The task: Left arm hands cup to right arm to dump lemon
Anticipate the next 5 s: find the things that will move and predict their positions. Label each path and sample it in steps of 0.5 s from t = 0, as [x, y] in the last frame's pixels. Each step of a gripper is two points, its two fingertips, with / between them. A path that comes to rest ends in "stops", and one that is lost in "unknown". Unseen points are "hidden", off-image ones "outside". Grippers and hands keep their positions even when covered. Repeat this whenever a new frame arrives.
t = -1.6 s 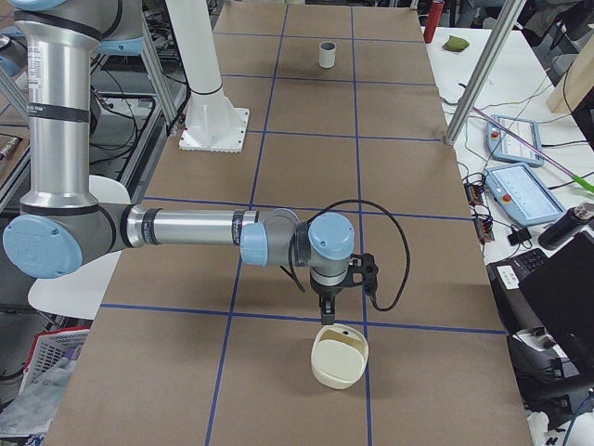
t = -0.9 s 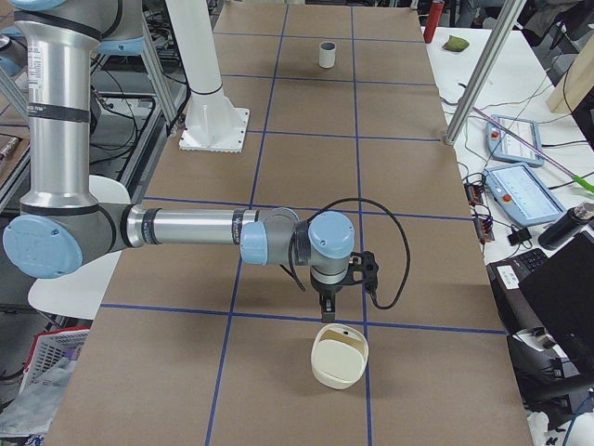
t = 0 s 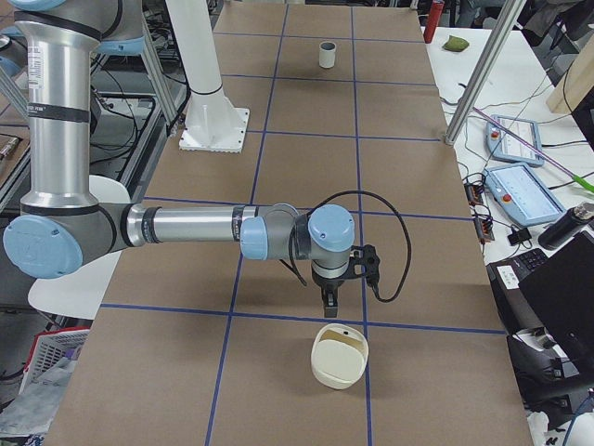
white mug: [327, 55] [327, 55] [327, 55] [327, 55] [327, 55] [327, 55] [327, 55] [325, 54] [324, 52] [328, 46] [339, 40]
robot's left gripper: outside [336, 5]/[343, 12] [325, 19]/[335, 26] [319, 30]/[328, 38] [318, 37]/[328, 45] [320, 40]/[328, 47] [319, 43]/[326, 50] [321, 47]/[324, 49] [321, 46]/[321, 46] [324, 39]/[324, 40] [337, 32]/[337, 32]
robot's right gripper: [327, 277]/[329, 311] [327, 277]/[330, 310] [327, 277]/[330, 310] [327, 277]/[329, 310] [326, 277]/[329, 311] [327, 278]/[330, 311] [327, 277]/[330, 311] [328, 277]/[330, 311] [328, 277]/[330, 311] [333, 265]/[338, 299] [343, 248]/[350, 280]

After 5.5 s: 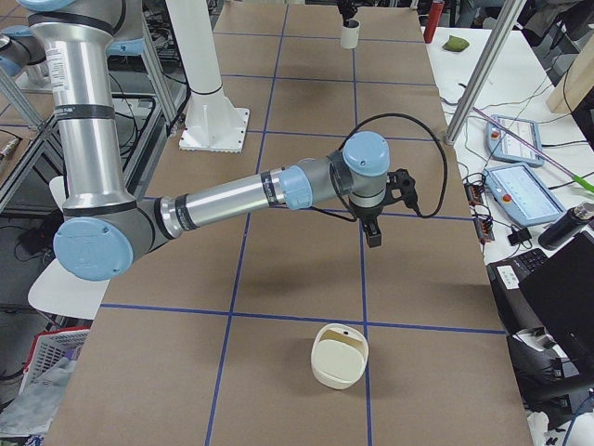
white mug: [350, 34] [358, 36] [366, 38] [373, 43] [379, 50] [380, 58] [378, 66] [371, 74] [364, 82] [359, 86] [353, 89]
robot's left gripper: [346, 27]/[346, 27] [353, 24]/[353, 24] [362, 26]/[362, 26] [369, 37]/[369, 37] [374, 43]/[374, 43] [376, 48]/[376, 48] [374, 58]/[375, 58] [370, 64]/[370, 64] [363, 73]/[363, 73] [355, 80]/[355, 81] [349, 86]/[349, 86]
robot's right gripper: [362, 211]/[372, 241] [375, 176]/[389, 202] [386, 154]/[399, 178] [383, 139]/[398, 160] [380, 131]/[398, 149] [363, 125]/[383, 140] [344, 108]/[364, 121] [340, 100]/[360, 111] stops

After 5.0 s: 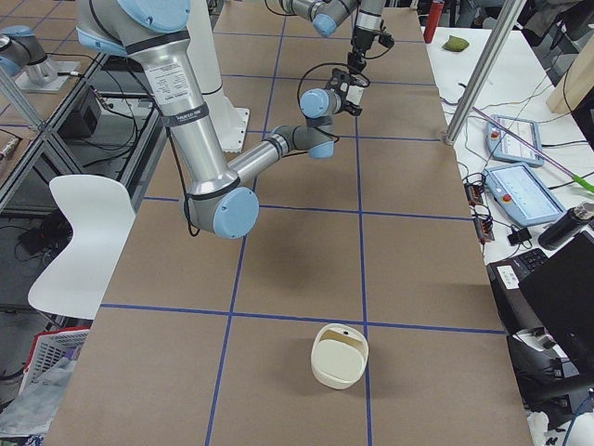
white mug: [354, 89] [352, 90] [351, 90] [351, 90] [350, 90] [349, 95] [356, 108] [377, 140] [388, 178] [393, 220] [389, 246]
robot's left gripper: [349, 85]/[349, 86] [347, 87]/[347, 87] [347, 87]/[347, 87] [345, 88]/[346, 88] [344, 88]/[345, 89] [343, 83]/[349, 89] [344, 80]/[351, 87] [349, 76]/[356, 83] [351, 74]/[358, 81] [353, 71]/[361, 77] [357, 68]/[365, 74]
robot's right gripper: [337, 97]/[357, 108] [337, 97]/[357, 108] [336, 97]/[356, 108] [336, 97]/[355, 107] [337, 97]/[355, 107] [337, 99]/[355, 110] [339, 110]/[357, 121] [359, 135]/[377, 148] [380, 180]/[396, 198] [382, 221]/[393, 242] [381, 239]/[388, 264]

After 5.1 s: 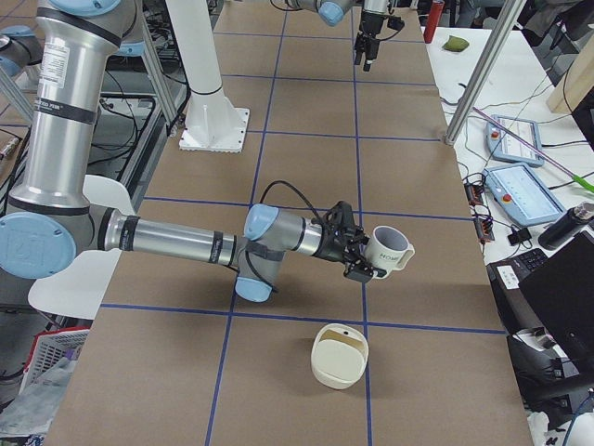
white mug: [388, 251] [381, 271] [373, 286] [362, 294] [360, 292] [356, 287] [351, 282] [346, 278] [343, 278] [340, 279] [336, 280]
yellow-green lemon: hidden hidden [368, 292] [358, 298] [356, 291] [352, 284] [347, 277] [343, 271] hidden hidden hidden
robot's left gripper: [357, 67]/[365, 73] [359, 66]/[368, 71] [362, 64]/[371, 70] [364, 62]/[373, 68] [367, 60]/[377, 65] [369, 58]/[378, 64] stops
robot's right gripper: [380, 246]/[386, 273] [373, 275]/[376, 306] [370, 277]/[370, 310] [360, 283]/[359, 318] [360, 275]/[358, 310] [354, 264]/[353, 298] [343, 257]/[344, 289] [346, 253]/[346, 282] [346, 252]/[344, 278] [339, 261]/[336, 283] [341, 263]/[336, 281]

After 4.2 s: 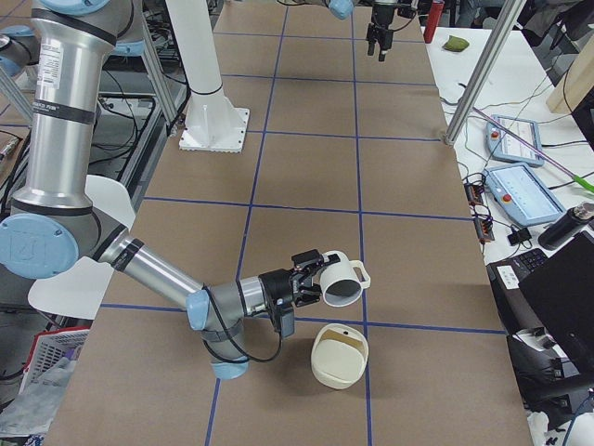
white mug: [342, 279] [338, 280] [334, 281] [339, 288] [349, 295] [352, 289] [355, 282] [353, 283] [350, 284] stops
robot's right gripper: [341, 258]/[338, 282] [340, 262]/[336, 282] [339, 264]/[333, 279] [339, 270]/[334, 280] [353, 283]/[346, 291] [359, 275]/[351, 281] [360, 272]/[351, 273] [358, 274]/[348, 270] [355, 276]/[344, 269] [351, 278]/[340, 268] [352, 280]/[341, 270]

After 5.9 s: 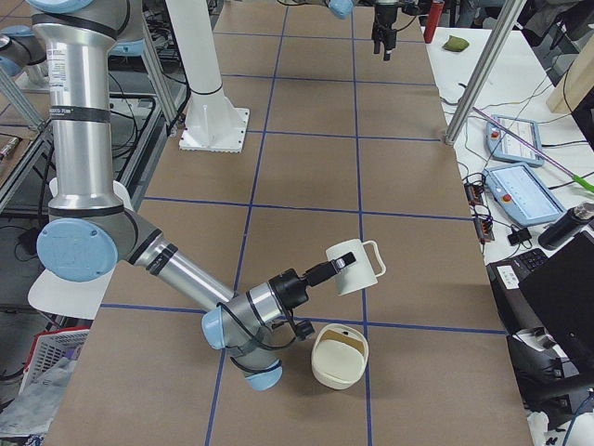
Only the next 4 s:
white mug: [353, 267] [352, 266] [356, 266] [362, 267] [367, 267] [391, 245] [415, 224] [421, 211] [408, 207]
robot's right gripper: [355, 255]/[349, 257] [351, 249]/[349, 260] [350, 250]/[351, 267] [353, 254]/[356, 278] [362, 244]/[364, 273] [384, 221]/[385, 254] [414, 201]/[414, 236] [420, 201]/[422, 234] [401, 200]/[405, 228]

